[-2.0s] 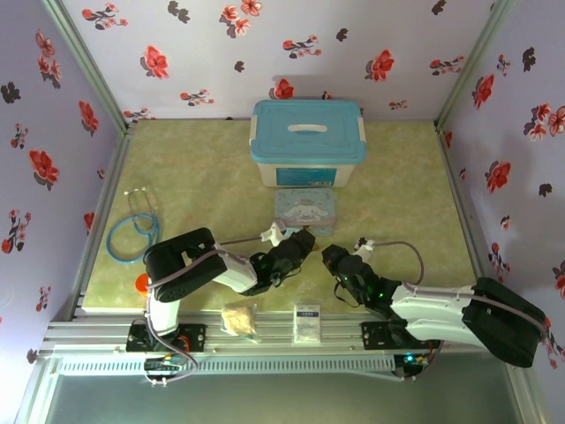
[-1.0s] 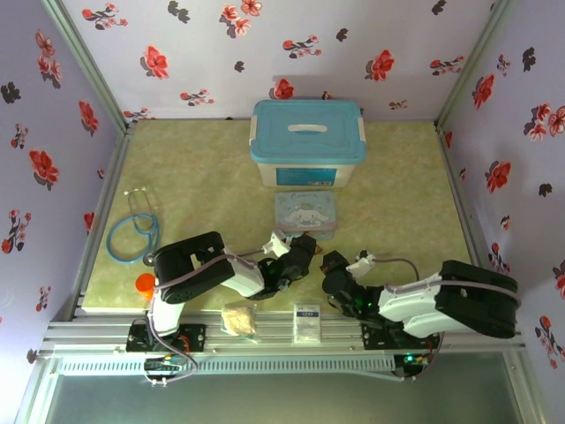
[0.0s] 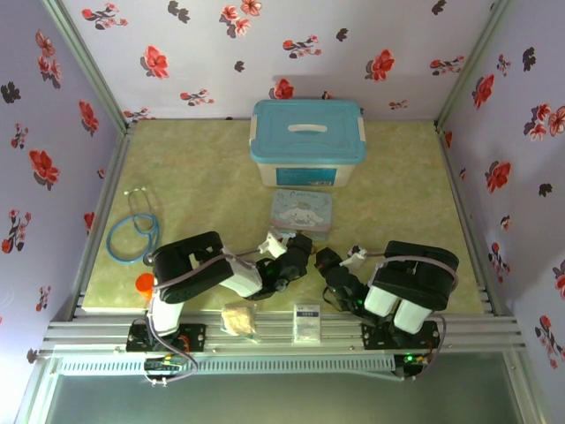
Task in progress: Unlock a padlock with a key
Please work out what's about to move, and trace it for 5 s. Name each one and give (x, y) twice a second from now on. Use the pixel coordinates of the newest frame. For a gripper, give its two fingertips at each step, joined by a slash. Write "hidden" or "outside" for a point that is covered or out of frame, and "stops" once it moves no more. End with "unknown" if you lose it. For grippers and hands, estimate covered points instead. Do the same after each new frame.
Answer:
small silver key: hidden hidden hidden (301, 235) (307, 228) (304, 232) (299, 239) (294, 246) (295, 248) (295, 244) (295, 242)
robot's left gripper: (308, 239)/(309, 237) (309, 248)/(311, 244) (293, 255)/(301, 242) (292, 235)/(298, 230) (303, 231)/(306, 229) (305, 229)/(305, 229) (291, 213)/(291, 213) (287, 243)/(287, 243) (289, 245)/(289, 245) (289, 240)/(289, 240) (290, 240)/(290, 240)
robot's right gripper: (321, 249)/(321, 249) (325, 253)/(325, 253) (336, 247)/(336, 247) (318, 227)/(318, 227) (313, 222)/(313, 222) (314, 223)/(314, 223) (336, 217)/(350, 223) (312, 235)/(323, 229) (299, 245)/(301, 238) (297, 247)/(298, 244) (297, 246)/(297, 244)

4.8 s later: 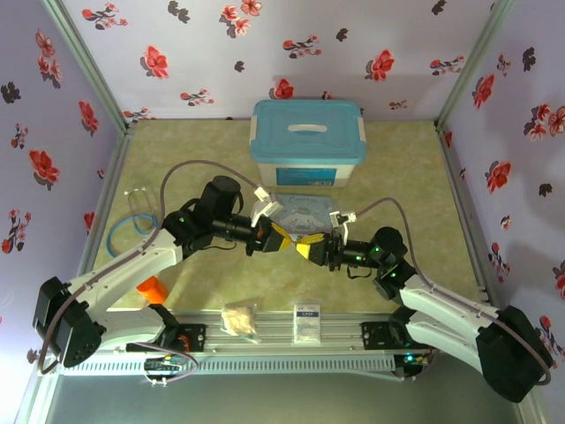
small silver key: (295, 242) (295, 242) (296, 243) (317, 245) (332, 247) (336, 249) (336, 250) (336, 253) (334, 254) (325, 259) (322, 257)
robot's left gripper: (290, 240)/(290, 240) (290, 240)/(290, 240) (282, 224)/(292, 238) (277, 231)/(300, 233) (289, 253)/(307, 249) (300, 253)/(315, 247) (312, 246)/(319, 243) (314, 246)/(319, 244) (311, 248)/(314, 247) stops
robot's right gripper: (298, 246)/(298, 244) (297, 245)/(297, 245) (302, 245)/(302, 245) (326, 246)/(326, 246) (339, 251)/(339, 251) (341, 254)/(341, 254) (341, 257)/(341, 257) (341, 258)/(341, 258) (340, 259)/(340, 259) (327, 266)/(327, 266) (326, 260)/(326, 260)

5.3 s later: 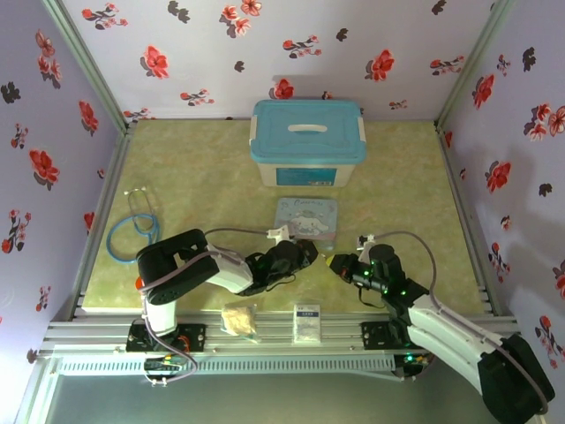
robot's left gripper: (313, 248)/(316, 247) (308, 253)/(313, 251) (308, 254)/(314, 253) (303, 258)/(312, 258) (299, 261)/(312, 262) (300, 265)/(315, 267) (299, 269)/(311, 271) (302, 270)/(310, 271) (301, 265)/(309, 264) (310, 263)/(317, 260) (308, 251)/(314, 247)
robot's right gripper: (329, 262)/(329, 262) (328, 256)/(328, 256) (334, 255)/(334, 255) (337, 258)/(337, 258) (337, 258)/(337, 258) (337, 259)/(337, 259) (337, 258)/(337, 258) (337, 259)/(337, 259) (332, 265)/(332, 265) (331, 264)/(331, 264) (340, 268)/(340, 268)

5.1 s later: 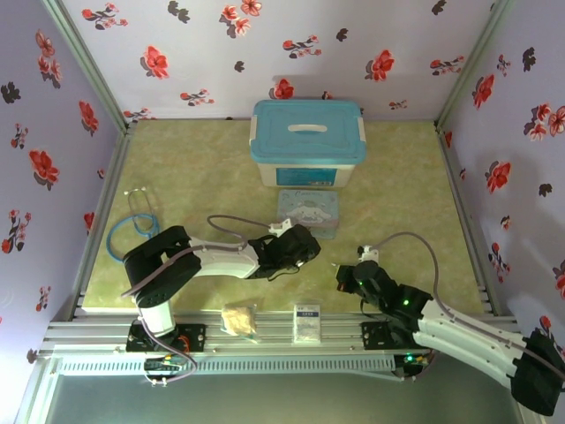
small silver key: (335, 265) (328, 256) (328, 254) (328, 249) (329, 246) (329, 243) stops
robot's left gripper: (310, 248)/(316, 244) (316, 243)/(321, 239) (318, 240)/(322, 235) (319, 238)/(323, 233) (321, 235)/(325, 230) stops
robot's right gripper: (340, 270)/(340, 270) (332, 261)/(332, 261) (333, 258)/(333, 258) (333, 253)/(333, 253) (334, 251)/(334, 251) (335, 248)/(335, 248) stops

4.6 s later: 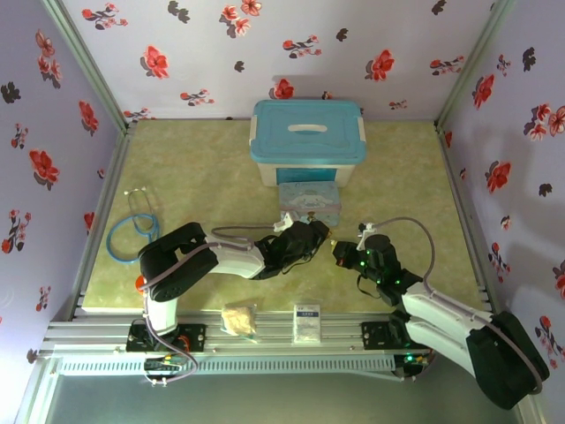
small brass padlock: (327, 232) (327, 233) (327, 235) (328, 236) (329, 237) (326, 237) (323, 243) (318, 246) (313, 247) (307, 248) (308, 246)
robot's left gripper: (325, 233)/(328, 228) (324, 234)/(328, 229) (324, 236)/(329, 231) (325, 236)/(330, 231) (329, 236)/(333, 232) (322, 237)/(326, 232) (323, 243)/(327, 238) (320, 252)/(324, 247) (309, 244)/(313, 240) stops
robot's right gripper: (335, 246)/(335, 246) (335, 247)/(335, 247) (335, 249)/(335, 249) (335, 248)/(335, 248) (335, 245)/(335, 245) (329, 245)/(329, 245) (331, 248)/(333, 249) (329, 249)/(336, 248) (318, 252)/(327, 251) (311, 249)/(317, 250) (312, 252)/(319, 252)

